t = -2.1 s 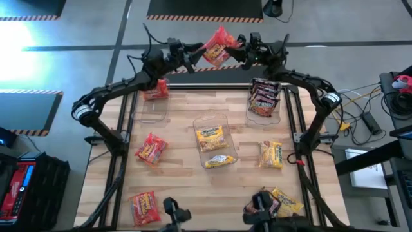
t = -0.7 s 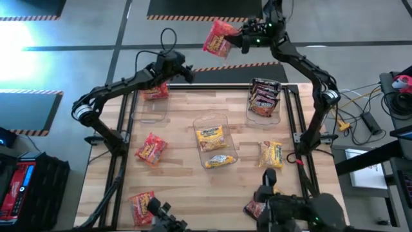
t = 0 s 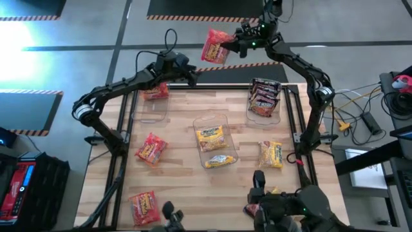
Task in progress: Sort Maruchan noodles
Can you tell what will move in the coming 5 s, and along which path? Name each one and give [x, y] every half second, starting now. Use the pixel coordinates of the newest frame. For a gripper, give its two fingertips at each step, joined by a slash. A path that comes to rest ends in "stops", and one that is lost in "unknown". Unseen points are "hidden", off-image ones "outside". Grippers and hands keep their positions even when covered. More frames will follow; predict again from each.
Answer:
red ramen packet: [217, 46] [220, 55] [220, 58] [218, 61] [215, 61] [214, 61] [214, 61] [213, 61] [207, 66] [195, 76] [178, 83]
robot's left gripper: [196, 67]/[201, 72] [198, 60]/[202, 66] [202, 58]/[205, 65] [204, 59]/[206, 65] [207, 62]/[209, 68] [209, 62]/[210, 67] [210, 64]/[210, 67] [210, 64]/[211, 67] [204, 68]/[204, 70] [191, 79]/[191, 81] [173, 85]/[174, 88]
robot's right gripper: [221, 44]/[221, 42] [224, 53]/[223, 50] [224, 56]/[223, 53] [221, 59]/[219, 56] [219, 57]/[218, 53] [217, 60]/[216, 56] [217, 61]/[215, 57] [222, 59]/[219, 54] [231, 57]/[229, 53] [232, 64]/[232, 60] [233, 64]/[232, 60]

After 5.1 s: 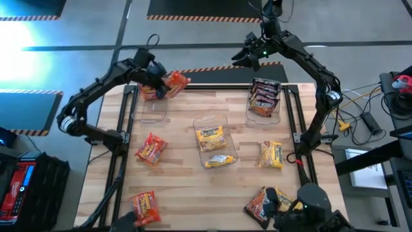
red ramen packet: [174, 84] [156, 90] [154, 93] stops
robot's left gripper: [169, 86]/[170, 89] [148, 92]/[151, 95] [149, 97]/[151, 100] [150, 94]/[151, 98] [151, 98]/[153, 101] [150, 94]/[152, 99] [149, 89]/[151, 94] [149, 83]/[153, 89] [165, 100]/[170, 104] [160, 129]/[167, 132] [147, 142]/[153, 147]

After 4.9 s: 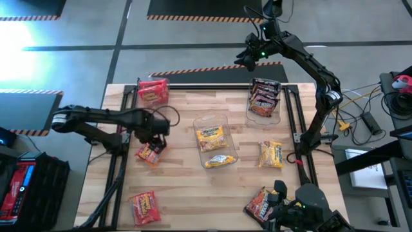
red ramen packet: [151, 150] [152, 150] [165, 147] [167, 146] [168, 146] [171, 147] [175, 149] [177, 150] stops
robot's left gripper: [148, 140]/[154, 145] [151, 147]/[157, 151] [166, 146]/[172, 150] [162, 144]/[168, 148] [154, 144]/[161, 145] [159, 146]/[165, 147] [163, 148]/[170, 150] [165, 151]/[171, 152] stops

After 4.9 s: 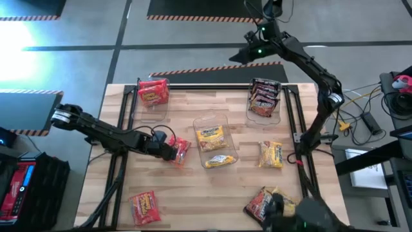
red ramen packet: [178, 151] [178, 151] [178, 151] [177, 151] [177, 151] [179, 150] [178, 164] [180, 176] [185, 179] stops
robot's left gripper: [167, 151]/[173, 153] [169, 151]/[175, 153] [169, 150]/[175, 153] [172, 156]/[177, 160] [166, 153]/[171, 157] [166, 152]/[172, 156] [167, 170]/[171, 174] [174, 179]/[178, 185] [180, 178]/[184, 184] [186, 186]/[190, 192] [188, 186]/[192, 193]
robot's right gripper: [229, 60]/[232, 59] [212, 93]/[215, 88] [197, 136]/[200, 128] [179, 161]/[182, 153] [178, 165]/[182, 158] [181, 168]/[183, 159] [184, 171]/[186, 162] [188, 183]/[190, 174] [190, 191]/[193, 183] [191, 194]/[194, 186] [197, 200]/[201, 192]

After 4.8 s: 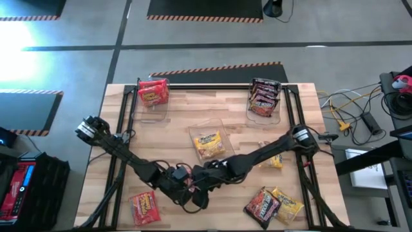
clear plastic tray: [213, 146] [213, 146] [212, 144] [208, 132] stops
yellow ramen packet: [209, 145] [209, 145] [209, 142] [206, 130] stops
yellow ramen packet: hidden [221, 166] [218, 163] [212, 150] stops
robot's left gripper: [187, 186]/[191, 192] [189, 187]/[193, 193] [189, 188]/[193, 194] [188, 187]/[192, 193] [193, 183]/[197, 189] [187, 178]/[192, 183] [178, 181]/[183, 185] [176, 184]/[182, 188] stops
robot's right gripper: [192, 195]/[195, 187] [204, 200]/[208, 192] [209, 182]/[213, 174] [202, 172]/[206, 165] [201, 187]/[205, 180] [197, 191]/[202, 184] [196, 191]/[201, 185] [199, 189]/[204, 184] [192, 190]/[196, 185] stops

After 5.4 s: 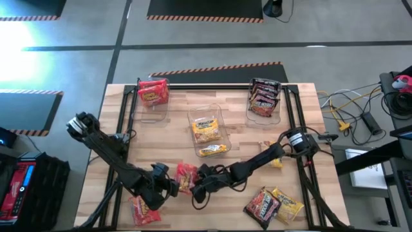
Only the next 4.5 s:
red ramen packet: [186, 178] [188, 176] [188, 176] [189, 176] [190, 177] [191, 178] [190, 170] [184, 147] [167, 119] [149, 96]
robot's left gripper: [172, 181]/[179, 184] [175, 180]/[181, 182] [179, 181]/[185, 184] [184, 180]/[190, 183] [186, 182]/[189, 183] [185, 184]/[188, 185] [186, 175]/[188, 177] [180, 152]/[182, 155] [162, 122]/[164, 124] [145, 100]/[148, 103]
robot's right gripper: [191, 188]/[195, 183] [193, 187]/[197, 182] [194, 187]/[198, 182] [195, 187]/[199, 181] [196, 189]/[200, 183] [207, 189]/[210, 182] [214, 178]/[217, 171] [219, 171]/[223, 163] [216, 151]/[221, 145] [216, 146]/[221, 140]

